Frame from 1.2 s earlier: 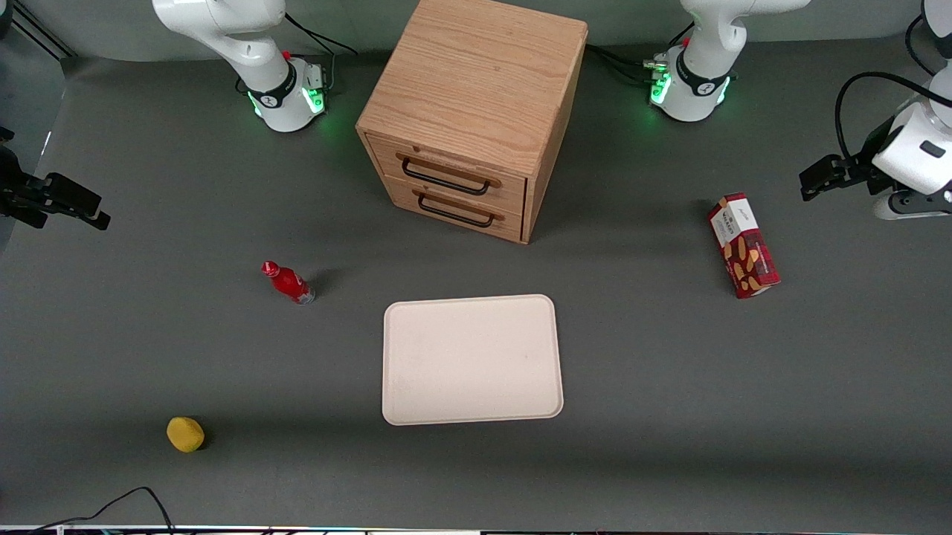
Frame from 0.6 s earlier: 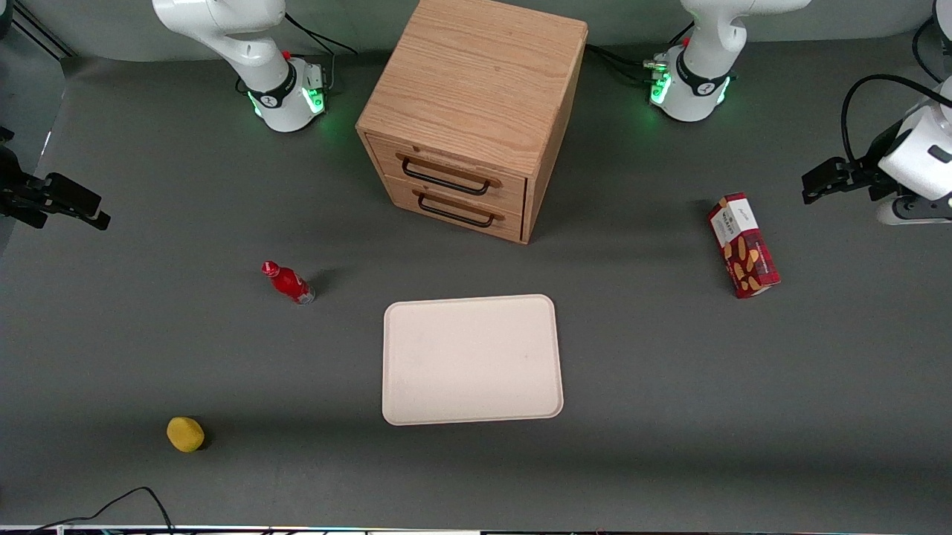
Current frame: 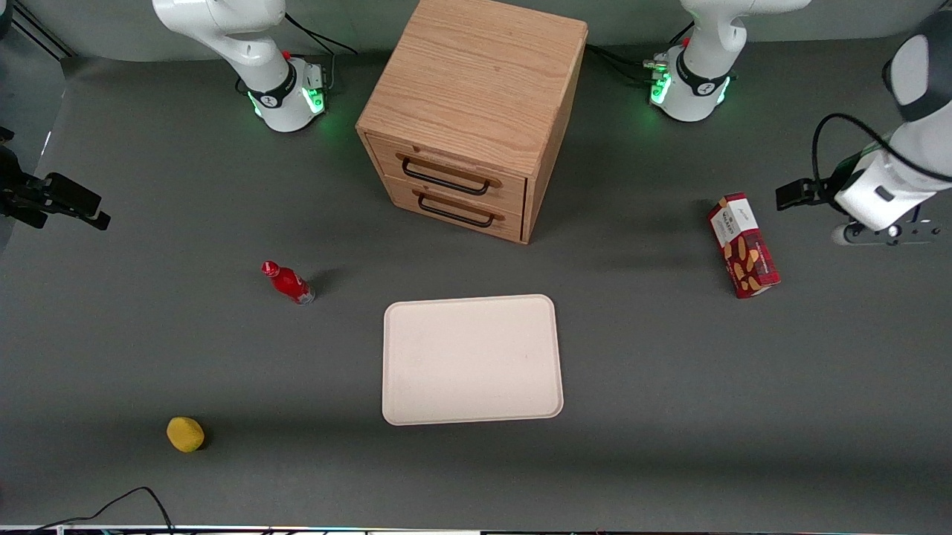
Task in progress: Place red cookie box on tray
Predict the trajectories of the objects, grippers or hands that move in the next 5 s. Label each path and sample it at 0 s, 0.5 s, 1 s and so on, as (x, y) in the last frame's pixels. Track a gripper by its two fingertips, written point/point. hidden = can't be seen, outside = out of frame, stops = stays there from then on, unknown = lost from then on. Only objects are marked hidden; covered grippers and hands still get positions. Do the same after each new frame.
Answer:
red cookie box: (744, 245) (744, 245) (744, 245) (743, 244) (743, 243) (740, 238) (720, 215) (660, 220) (560, 291) (525, 323) (522, 336)
gripper: (779, 206)/(833, 204) (749, 227)/(795, 225) (744, 242)/(785, 237) (732, 253)/(768, 245) (735, 254)/(758, 248) (737, 246)/(746, 243) (720, 222)/(732, 218) (656, 234)/(670, 229) (544, 315)/(557, 309) (514, 342)/(526, 336) (518, 345)/(530, 341)

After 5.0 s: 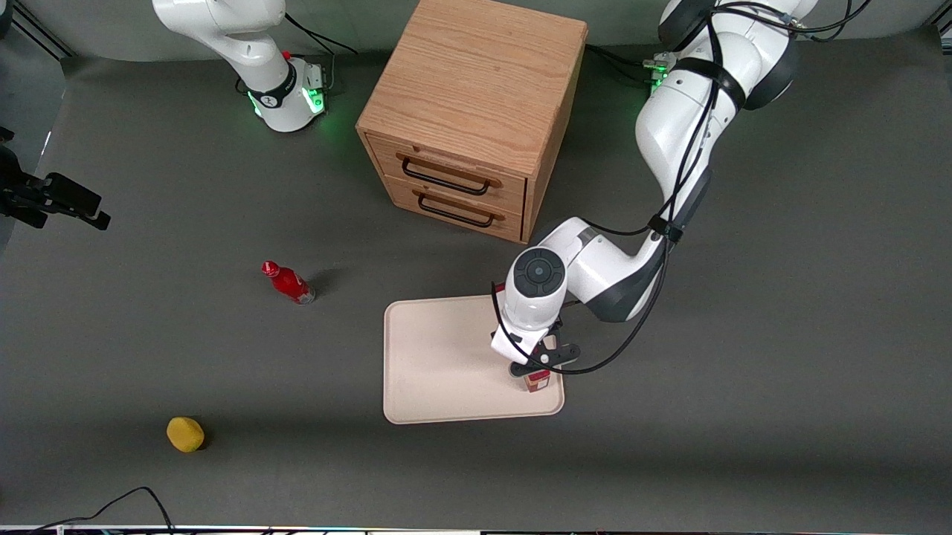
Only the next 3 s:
gripper: (517, 345)/(530, 341) (506, 349)/(529, 342) (519, 347)/(560, 335) (586, 297)/(637, 294) (669, 253)/(724, 251) (767, 208)/(823, 206) (813, 167)/(876, 167)

